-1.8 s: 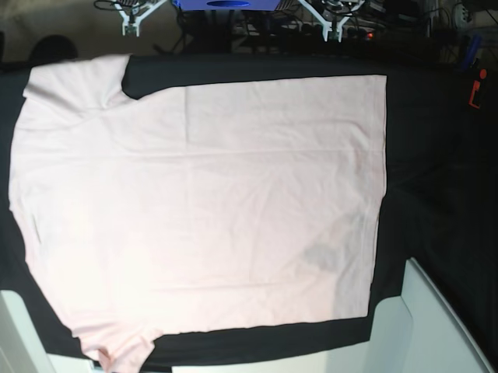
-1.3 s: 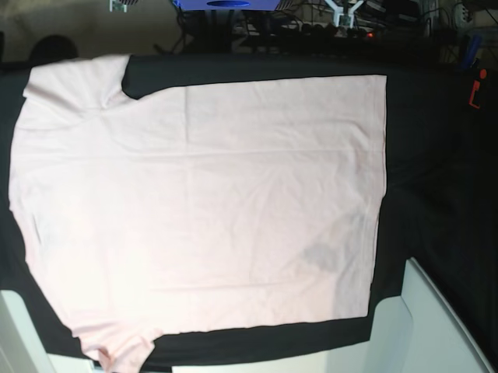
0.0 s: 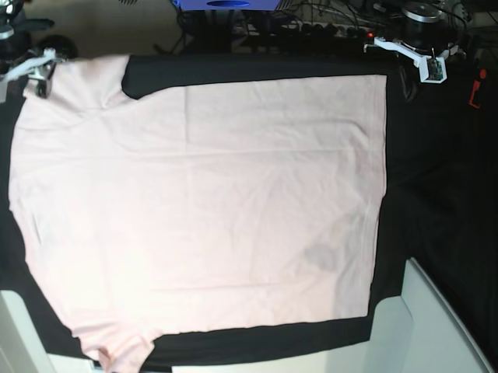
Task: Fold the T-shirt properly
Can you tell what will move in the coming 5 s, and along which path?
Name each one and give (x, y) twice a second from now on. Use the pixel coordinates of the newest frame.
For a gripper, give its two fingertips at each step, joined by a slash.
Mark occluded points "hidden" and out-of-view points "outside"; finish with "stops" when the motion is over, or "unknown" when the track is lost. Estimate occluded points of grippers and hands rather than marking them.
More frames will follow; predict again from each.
robot's left gripper: (409, 91)/(409, 91) (410, 89)/(410, 89) (410, 88)/(410, 88) (410, 88)/(410, 88) (410, 88)/(410, 88) (418, 88)/(401, 88) (410, 70)/(385, 73) (397, 73)/(373, 77) (383, 84)/(360, 88) (362, 87)/(353, 88) (354, 79)/(352, 79)
robot's right gripper: (47, 94)/(20, 89) (24, 90)/(2, 79) (32, 95)/(13, 82) (38, 95)/(20, 81) (50, 102)/(30, 89) (40, 96)/(40, 95) (44, 95)/(44, 95) (44, 95)/(44, 94) (44, 94)/(44, 94) (44, 94)/(43, 94) (51, 89)/(50, 89)

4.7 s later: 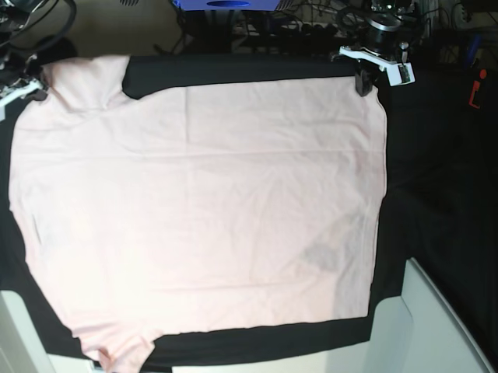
pale pink T-shirt: (189, 202) (189, 201) (202, 193) (196, 183) (193, 193) (195, 196) (198, 190) (194, 186) (192, 188) (191, 195) (190, 201)
robot's left gripper: (357, 87)/(356, 87) (354, 79)/(353, 79) (399, 80)/(398, 80) (396, 72)/(395, 72) (386, 102)/(385, 102) (399, 114)/(398, 114) (411, 97)/(410, 98) (396, 87)/(394, 87) (403, 89)/(402, 89) (399, 102)/(398, 102) (389, 132)/(388, 132)
robot's right gripper: (47, 95)/(47, 95) (45, 84)/(45, 84) (29, 90)/(29, 90) (8, 89)/(8, 89) (8, 120)/(7, 120) (8, 125)/(8, 125) (12, 91)/(12, 91) outside (12, 92)/(11, 92) (11, 106)/(10, 106) (10, 132)/(10, 132)

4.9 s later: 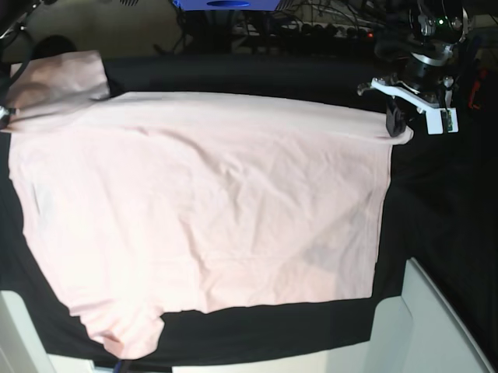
pale pink T-shirt: (190, 199) (189, 211) (190, 213) (190, 217) (191, 220) stops
robot's left gripper: (390, 126)/(389, 126) (399, 143)/(398, 144) (394, 156)/(393, 157) (391, 170)/(389, 170) (385, 181)/(384, 182) (385, 185)/(384, 186) (390, 190)/(381, 195) (419, 186)/(396, 194) (423, 127)/(423, 127) (439, 122)/(439, 122) (439, 121)/(439, 121)
robot's right gripper: (7, 120)/(7, 120) (20, 155)/(20, 155) (32, 179)/(32, 179) (32, 192)/(32, 192) (34, 198)/(34, 198) (40, 208)/(39, 208) (57, 216)/(44, 210) (18, 184)/outside (51, 133)/(35, 116) (67, 140)/(57, 130) (75, 135)/(74, 134)

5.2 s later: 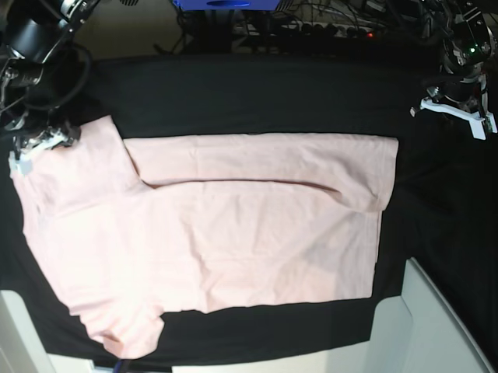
robot's left gripper: (439, 121)/(438, 122) (433, 118)/(433, 118) (433, 119)/(432, 119) (433, 119)/(433, 119) (433, 119)/(433, 119) (431, 117)/(430, 117) (437, 110)/(425, 116) (434, 98)/(417, 108) (434, 99)/(416, 109) (418, 117)/(401, 127) (405, 129)/(389, 140)
robot's right gripper: (77, 138)/(76, 138) (90, 183)/(89, 182) (111, 217)/(110, 217) (126, 235)/(125, 235) (148, 262)/(129, 250) (82, 260)/(68, 243) (33, 164)/(30, 136) (18, 172)/(18, 144) (39, 185)/(37, 167) (44, 170)/(44, 169) (45, 170)/(45, 169)

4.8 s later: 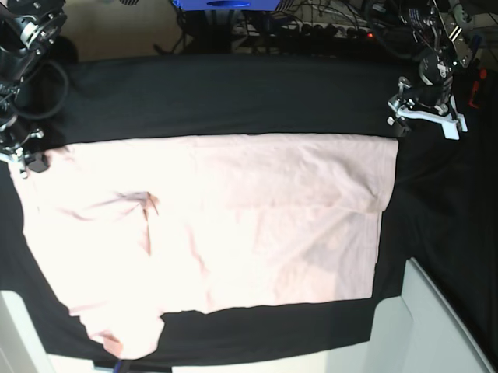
pale pink T-shirt: (193, 225) (193, 225) (193, 225) (193, 225) (193, 225) (193, 225) (197, 220) (200, 210) (201, 203) (202, 187) (202, 177)
robot's left gripper: (408, 119)/(393, 130) (399, 128)/(376, 140) (395, 133)/(370, 150) (395, 135)/(371, 154) (387, 145)/(364, 164) (372, 149)/(366, 154) (370, 140)/(369, 141) (380, 121)/(379, 121) (387, 118)/(386, 118) (390, 103)/(389, 103) (390, 88)/(389, 88)
robot's right gripper: (45, 170)/(45, 169) (45, 170)/(45, 169) (45, 170)/(45, 169) (45, 170)/(45, 169) (45, 170)/(45, 169) (45, 170)/(45, 169) (45, 168)/(45, 167) (44, 154)/(44, 153) (41, 140)/(41, 139) (41, 123)/(40, 122) (42, 109)/(42, 108)

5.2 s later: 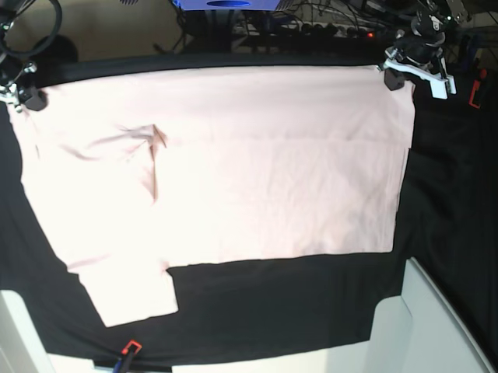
robot's left gripper: (390, 83)/(389, 83) (392, 82)/(388, 84) (432, 47)/(416, 60) (469, 106)/(448, 114) (446, 152)/(422, 157) (453, 152)/(429, 157) (447, 158)/(423, 164) (449, 190)/(418, 201) (419, 204)/(388, 218) (417, 187)/(387, 202) (395, 198)/(362, 210)
robot's right gripper: (43, 107)/(42, 106) (45, 111)/(45, 101) (31, 83)/(31, 68) (9, 160)/(4, 146) (33, 214)/(21, 202) (45, 211)/(31, 201) (60, 218)/(46, 210) (58, 214)/(57, 214) stops

